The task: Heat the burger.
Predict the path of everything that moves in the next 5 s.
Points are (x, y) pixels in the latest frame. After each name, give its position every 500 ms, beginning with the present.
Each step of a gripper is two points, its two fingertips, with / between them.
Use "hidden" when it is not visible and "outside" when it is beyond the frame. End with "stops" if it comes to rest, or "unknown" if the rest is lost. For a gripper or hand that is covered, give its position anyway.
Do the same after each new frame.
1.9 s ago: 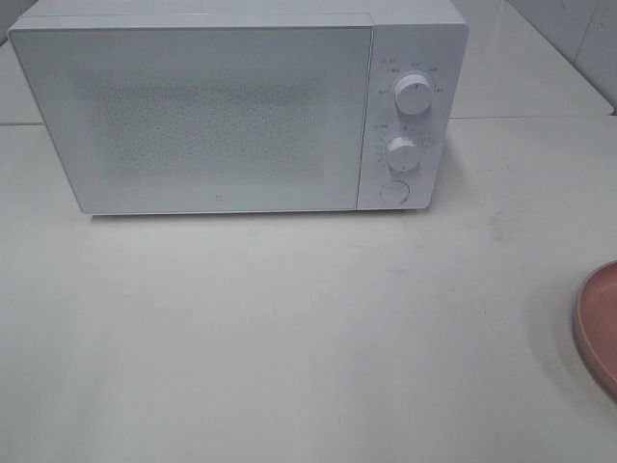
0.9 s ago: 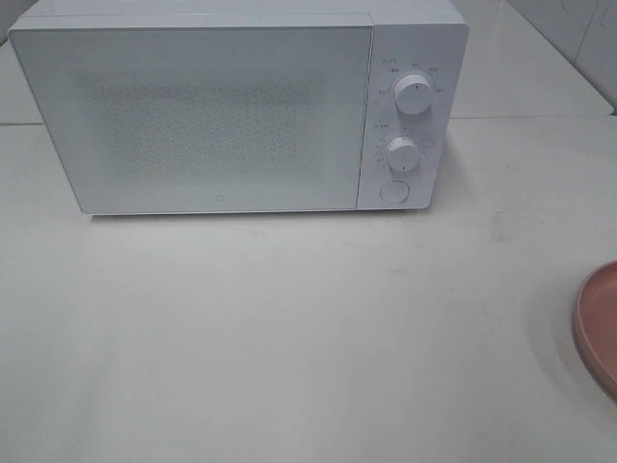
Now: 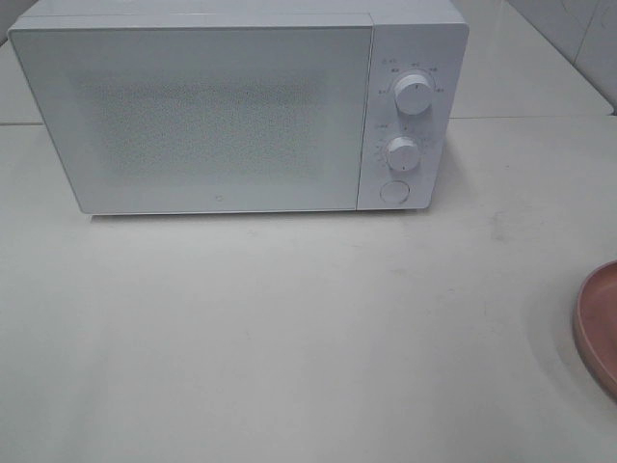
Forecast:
black robot gripper: outside outside (603, 106)/(615, 108) (570, 144)/(601, 145) (550, 178)/(574, 178) (515, 198)/(534, 198) (481, 218)/(495, 218) (456, 218)/(465, 219) (453, 214)/(461, 217) (451, 212)/(457, 218) (452, 221)/(455, 229)

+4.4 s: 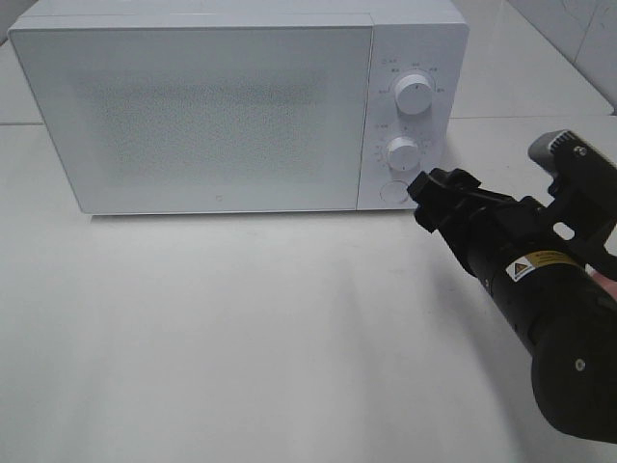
white microwave door: (204, 120) (204, 120) (204, 120) (204, 120) (204, 120) (204, 120) (204, 120) (204, 120) (198, 135) (181, 166) (160, 184)
black robot gripper: (450, 210)/(458, 216) (452, 219)/(455, 227) (450, 227)/(450, 237) (433, 236)/(433, 246) (416, 218)/(416, 227) (410, 202)/(410, 209) (399, 193)/(399, 200) (393, 189)/(393, 196) stops

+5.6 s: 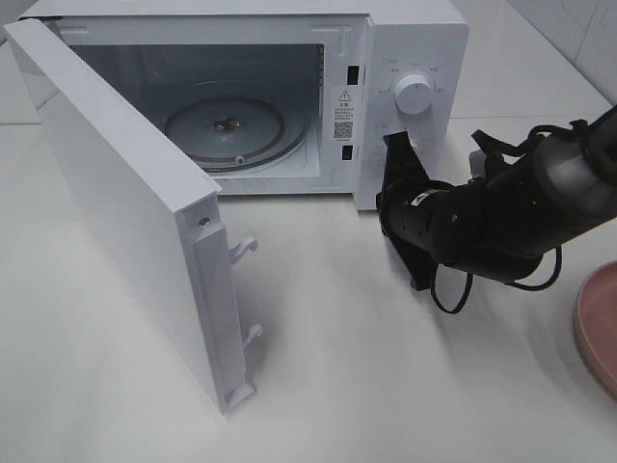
black robot gripper: (389, 196)/(391, 203) (393, 206)/(397, 212) (409, 212)/(415, 217) (501, 286)/(530, 282) (559, 318)/(614, 297) (548, 331)/(613, 302) (541, 351)/(609, 318) (548, 364)/(613, 330) (562, 372)/(612, 343) (587, 369)/(606, 353) (599, 360)/(611, 346)

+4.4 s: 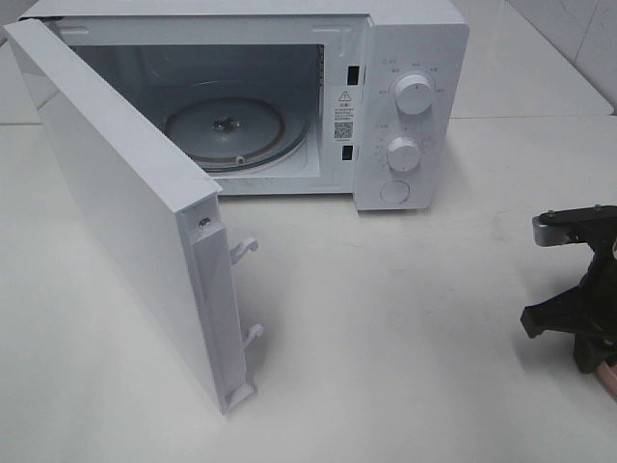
pink plate: (615, 333) hidden hidden hidden hidden (615, 265) (607, 251) (588, 238) (537, 240) (487, 242) (443, 245)
burger: hidden hidden hidden hidden hidden hidden hidden (590, 200) (529, 195) (468, 191) (417, 193)
black robot gripper: (584, 370)/(605, 355) (597, 361)/(610, 348) (609, 353)/(614, 340) (615, 344)/(615, 332) (615, 335)/(615, 323) (615, 327)/(615, 314) (615, 313)/(615, 299) (605, 301)/(608, 285) (570, 299)/(573, 283) (535, 298)/(538, 281) (506, 298)/(509, 282)

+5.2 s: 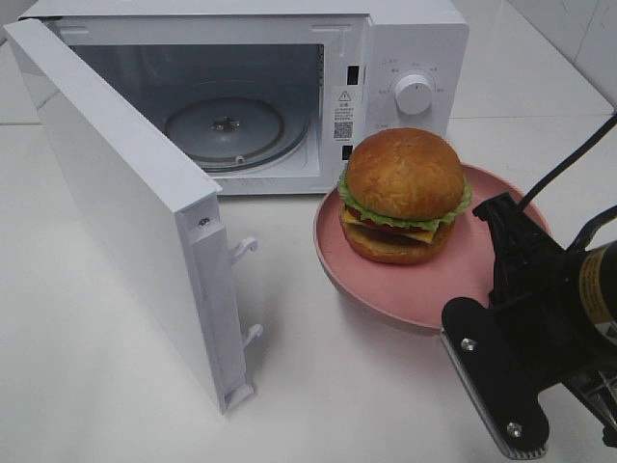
pink plate: (432, 246) (417, 265) (389, 241) (361, 214) (330, 210) (301, 200) (277, 184) (255, 176) (246, 162) (237, 147) (228, 131)
burger: (403, 196) (387, 218) (360, 195) (334, 170) (303, 169) (277, 161) (257, 146) (237, 145) (230, 128) (222, 112) (215, 95)
black robot gripper: (499, 299)/(503, 283) (492, 314)/(497, 297) (463, 287)/(468, 271) (433, 257)/(438, 241) (394, 246)/(399, 231) (358, 231)/(362, 216) (325, 209)/(330, 195) (298, 196)/(303, 183) (283, 181)/(287, 169) (268, 165)/(272, 154) (253, 150)/(255, 139)

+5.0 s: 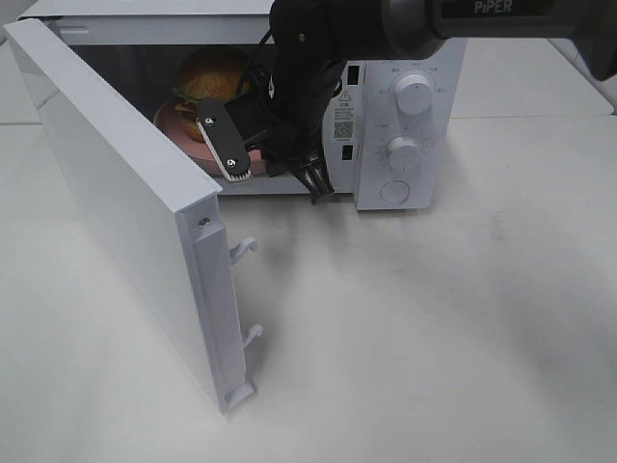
black robot gripper: (253, 150)/(255, 139) (245, 147)/(248, 137) (240, 147)/(243, 132) (249, 155)/(252, 118) (281, 170)/(279, 119) (312, 186)/(307, 120) (339, 199)/(332, 124) (359, 207)/(355, 130) (390, 215)/(396, 133) (449, 220)/(485, 147) (531, 257)/(578, 185)

